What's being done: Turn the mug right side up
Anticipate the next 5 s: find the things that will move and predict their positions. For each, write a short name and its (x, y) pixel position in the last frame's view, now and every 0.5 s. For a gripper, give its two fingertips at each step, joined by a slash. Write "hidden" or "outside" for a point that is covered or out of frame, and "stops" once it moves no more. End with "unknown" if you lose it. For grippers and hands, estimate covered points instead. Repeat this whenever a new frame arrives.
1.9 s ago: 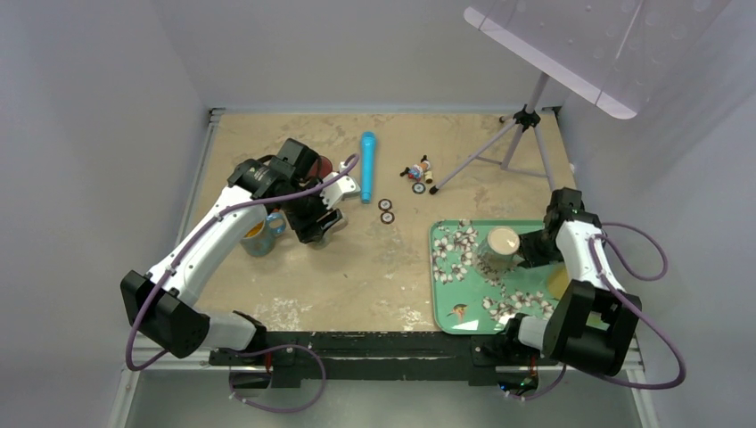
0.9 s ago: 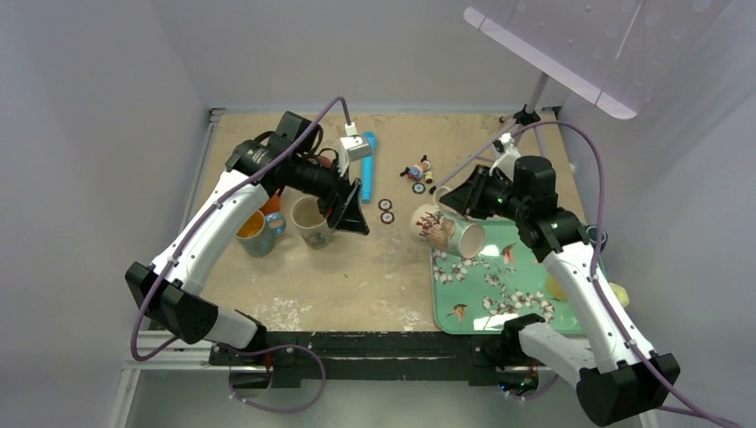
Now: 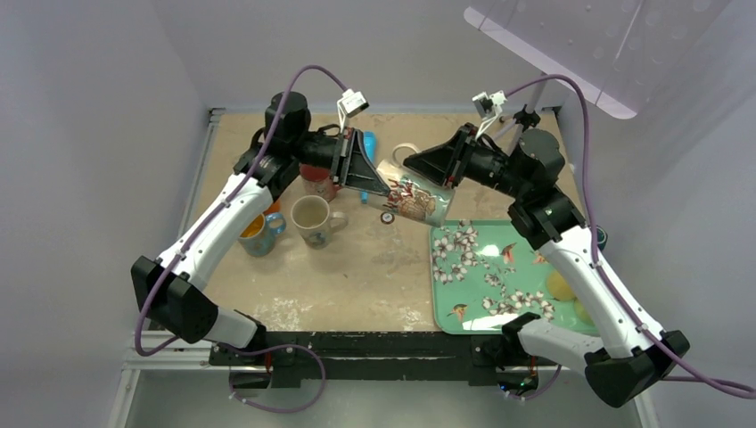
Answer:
cream floral patterned mug: (412, 193) (320, 169) (263, 172) (224, 175) stops
dark green mug: (587, 241) (587, 241) (587, 241) (587, 241) (585, 241) (583, 241) (580, 241) (562, 243) (518, 242) (504, 246) (496, 250)
robot's left gripper: (390, 191)/(390, 191) (309, 165)/(310, 166) (222, 161)/(223, 162) (226, 173)/(233, 176) (217, 153)/(235, 162) (209, 144)/(241, 162) (214, 151)/(245, 169) (216, 153)/(247, 170) (218, 152)/(249, 169) (222, 156)/(252, 173) (223, 159)/(252, 177)
robot's right gripper: (405, 160)/(408, 158) (404, 163)/(430, 163) (411, 169)/(440, 171) (438, 175)/(471, 188) (543, 196)/(567, 228) (604, 210)/(616, 248) (605, 211)/(620, 244) (585, 227)/(599, 248) (525, 220)/(544, 236) (476, 203)/(512, 211) (463, 241)/(478, 210)

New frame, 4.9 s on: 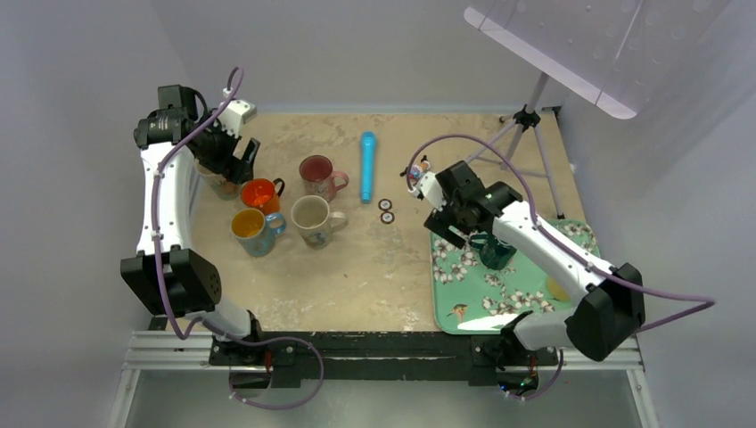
dark green mug: (496, 249) (496, 251) (500, 249) (481, 229) (463, 208) (399, 181) (339, 165) (303, 178) (240, 204) (196, 224) (203, 227)
robot's left gripper: (223, 158)/(252, 177) (222, 159)/(251, 177) (222, 160)/(251, 179) (222, 160)/(251, 179) (237, 165)/(263, 183) (308, 151)/(315, 176) (331, 168)/(331, 178) (307, 161)/(309, 163) (189, 204)/(193, 205) (206, 228)/(209, 229) (211, 229)/(224, 232)
robot's right gripper: (457, 235)/(476, 205) (475, 252)/(480, 221) (477, 240)/(478, 233) (481, 248)/(483, 236) (454, 200)/(455, 196) (375, 139)/(378, 136) (330, 135)/(333, 131) (326, 134)/(355, 108) (354, 140)/(390, 123) (405, 129)/(443, 131) (463, 148)/(498, 165)

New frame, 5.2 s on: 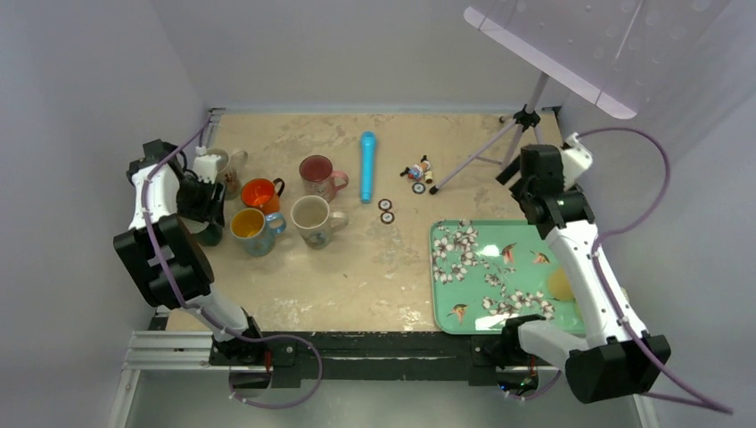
yellow mug: (565, 283) (565, 283) (565, 283) (546, 272) (521, 264) (503, 259) (486, 254) (455, 233) (388, 191) (356, 172) (327, 182)
robot's left gripper: (206, 220)/(224, 224) (206, 190)/(226, 197) (207, 192)/(228, 198) (206, 186)/(227, 193) (205, 179)/(227, 186) (208, 183)/(229, 190) (208, 184)/(229, 191) (240, 175)/(256, 182) (324, 179)/(327, 194) (345, 177)/(344, 183) (321, 190)/(321, 191)
robot's right gripper: (511, 175)/(540, 201) (580, 220)/(596, 254) (589, 241)/(603, 274) (565, 235)/(578, 263) (489, 222)/(514, 240) (486, 218)/(516, 223) (489, 240)/(492, 240) (450, 211)/(453, 211) (384, 162)/(387, 161) (357, 143)/(359, 142) (365, 133)/(394, 127)

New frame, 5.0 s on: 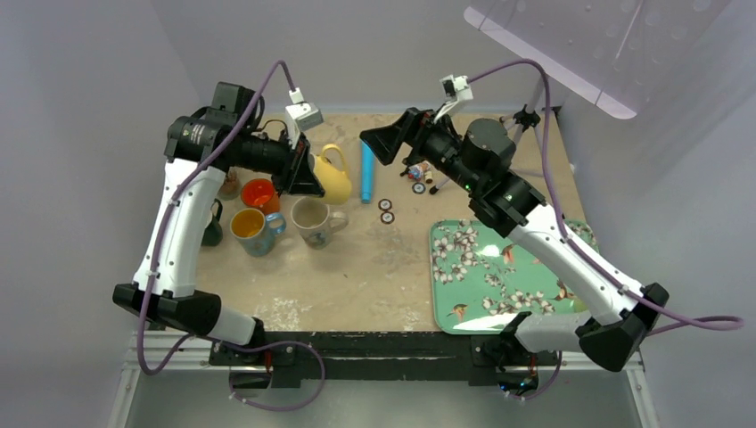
yellow mug: (330, 179) (282, 249) (278, 275) stops
lime green faceted mug: (600, 304) (600, 304) (600, 304) (600, 304) (600, 304) (586, 285) (568, 261) (559, 249) (560, 246) (560, 246) (553, 251)
robot's left gripper: (324, 189)/(325, 190) (276, 261)/(276, 262) (275, 290)/(275, 292) (272, 267)/(274, 285) (270, 250)/(275, 273) (268, 253)/(273, 277) (270, 247)/(276, 272) stops
robot's right gripper: (362, 133)/(390, 126) (420, 138)/(458, 143) (473, 143)/(508, 162) (553, 192)/(576, 225) (631, 251)/(635, 290) (626, 277)/(629, 311) (565, 237)/(581, 266) (549, 219)/(574, 248) (581, 223)/(603, 248) (574, 229)/(589, 244) (566, 237)/(575, 246)

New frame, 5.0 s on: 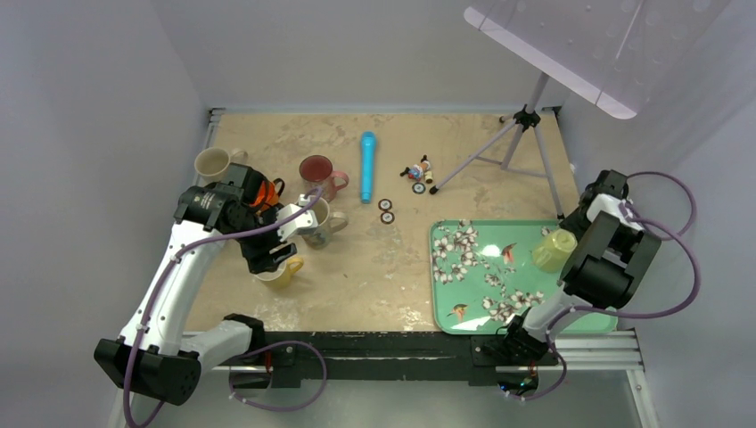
lime green faceted mug: (554, 251) (540, 253) (528, 254) (495, 250) (438, 237) (385, 205) (352, 190) (305, 180) (259, 229) (214, 277) (210, 280)
robot's left gripper: (270, 244)/(276, 269) (269, 244)/(275, 269) (269, 242)/(275, 267) (282, 229)/(291, 254) (330, 210)/(337, 227) (348, 202)/(350, 210) (348, 200)/(348, 200) (272, 187)/(274, 188) (196, 255)/(198, 255) (216, 283)/(218, 284) (214, 277)/(225, 281)
robot's right gripper: (567, 235)/(577, 244) (548, 236)/(566, 250) (543, 242)/(547, 245) (496, 227)/(500, 229) (419, 208)/(422, 207) (372, 160)/(374, 160) (344, 153)/(346, 153) (350, 152)/(374, 151) (363, 166)/(390, 164) (370, 173)/(397, 170) (376, 170)/(405, 169)

